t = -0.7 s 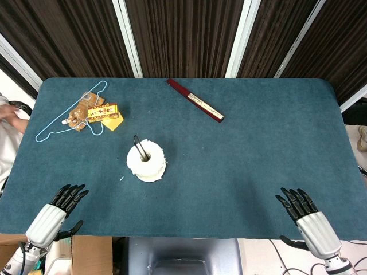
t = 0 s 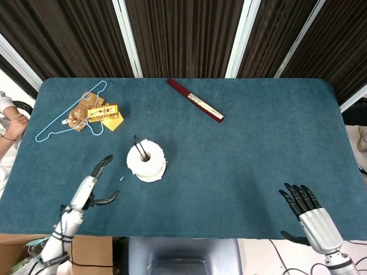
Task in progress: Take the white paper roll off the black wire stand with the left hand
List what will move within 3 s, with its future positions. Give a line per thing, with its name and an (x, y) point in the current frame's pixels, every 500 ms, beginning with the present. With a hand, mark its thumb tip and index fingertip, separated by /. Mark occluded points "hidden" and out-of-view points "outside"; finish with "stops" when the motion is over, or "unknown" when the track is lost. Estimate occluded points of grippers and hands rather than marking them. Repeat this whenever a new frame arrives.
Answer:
white paper roll: (146, 161) (147, 161) (148, 154) (126, 132) (93, 125) (91, 152) (114, 169)
black wire stand: (146, 159) (146, 159) (150, 156) (157, 152) (162, 148) stops
left robot hand: (118, 191)/(112, 157) (143, 175)/(135, 146) (146, 168)/(137, 139) (124, 156)/(106, 117) (92, 152)/(68, 111) (91, 171)/(76, 139) (113, 186)/(105, 156)
right robot hand: (281, 232)/(279, 191) (284, 230)/(284, 187) (287, 230)/(288, 187) (287, 231)/(287, 188) (284, 233)/(284, 191) (281, 234)/(279, 192) (281, 233)/(279, 191)

